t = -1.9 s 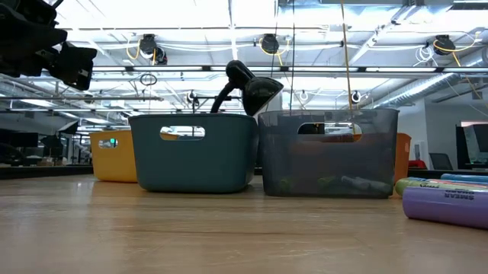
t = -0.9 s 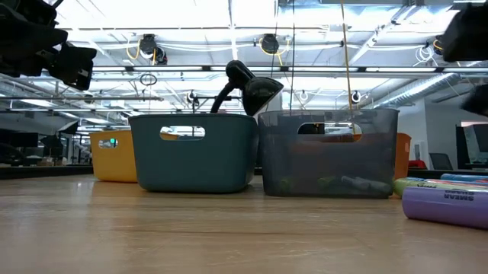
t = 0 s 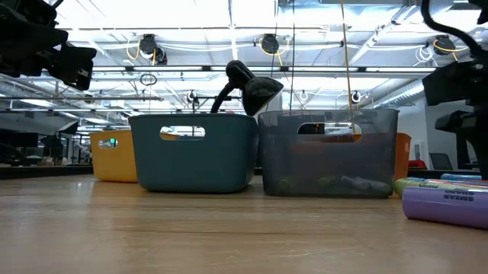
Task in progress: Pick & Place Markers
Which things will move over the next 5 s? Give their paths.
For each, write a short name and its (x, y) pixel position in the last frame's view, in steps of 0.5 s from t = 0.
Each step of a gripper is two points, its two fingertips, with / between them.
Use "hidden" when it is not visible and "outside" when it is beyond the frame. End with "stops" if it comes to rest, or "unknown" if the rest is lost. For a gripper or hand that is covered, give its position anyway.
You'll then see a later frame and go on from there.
orange marker: hidden (470, 171) (430, 157) (389, 143) (348, 129) hidden hidden hidden hidden hidden hidden
robot's right gripper: outside outside (429, 77)/(424, 84) (321, 70)/(322, 74) (331, 125)/(333, 127) (332, 128)/(338, 133) (318, 102)/(322, 113) (395, 96)/(404, 103) (474, 151)/(486, 150) (472, 169)/(484, 169) outside

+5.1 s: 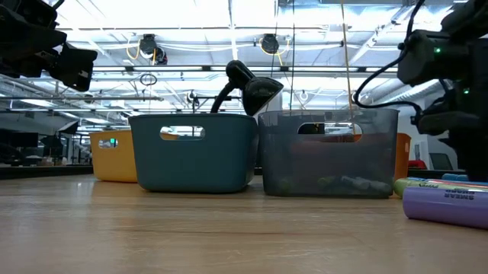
blue marker: (474, 180) (477, 175) (447, 118) (383, 57) (339, 18) (331, 23) (347, 56) (389, 64) (389, 76) (372, 98) (361, 111)
robot's right gripper: outside outside (471, 124)/(473, 128) (365, 56)/(364, 63) outside outside (343, 62)/(344, 63) (378, 60)/(379, 60) (441, 90)/(443, 90) (381, 114)/(382, 115) (355, 121)/(356, 122)

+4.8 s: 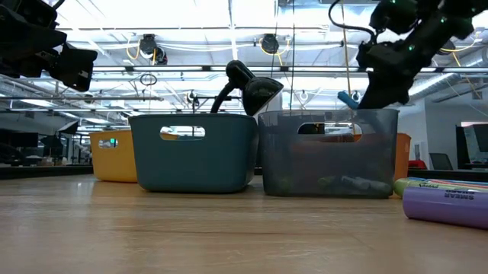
robot's right gripper: (359, 113)/(360, 114) (355, 116)/(356, 117) (355, 114)/(356, 116) (352, 107)/(356, 116) outside/(391, 4) outside outside outside outside outside outside

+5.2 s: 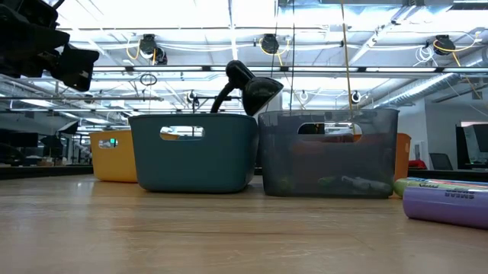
pink marker: hidden hidden (451, 178) (441, 177) (446, 178) (452, 178) (454, 178) (456, 178) (459, 179) (464, 179) (469, 172)
robot's right gripper: outside outside (475, 147)/(473, 149) (357, 49)/(358, 52) (368, 87)/(371, 84) (442, 139)/(442, 135) (461, 165)/(461, 163) (451, 176)/(458, 173) (466, 188)/(477, 185) (474, 193)/(483, 192) outside

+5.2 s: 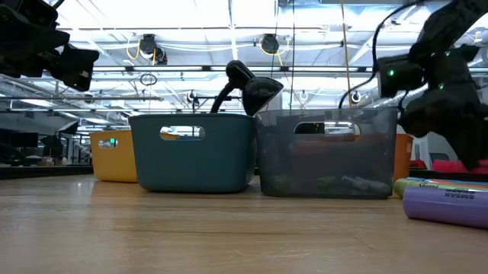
pink marker: (470, 167) (444, 115) (387, 97) (345, 92) hidden hidden hidden hidden hidden hidden hidden
purple marker: (457, 207) (457, 207) (457, 207) (457, 207) (457, 207) (457, 207) (457, 207) (457, 207) (457, 207) (463, 208) (470, 209)
robot's right gripper: (477, 173)/(481, 174) (432, 120)/(435, 122) (332, 67)/(333, 71) (338, 94)/(340, 94) (350, 120)/(356, 120) (341, 93)/(343, 101) outside outside outside outside outside

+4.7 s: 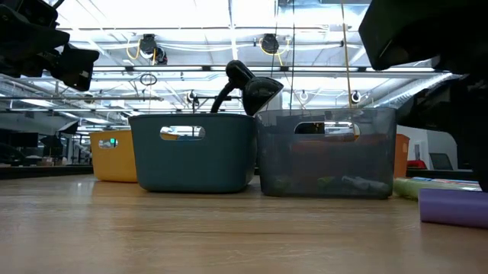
purple marker: (467, 209) (473, 209) (476, 166) (479, 101) hidden hidden hidden hidden hidden hidden hidden
robot's right gripper: outside outside outside outside (369, 17)/(368, 22) (338, 74)/(340, 75) (356, 129)/(361, 130) (418, 95)/(431, 105) outside outside outside

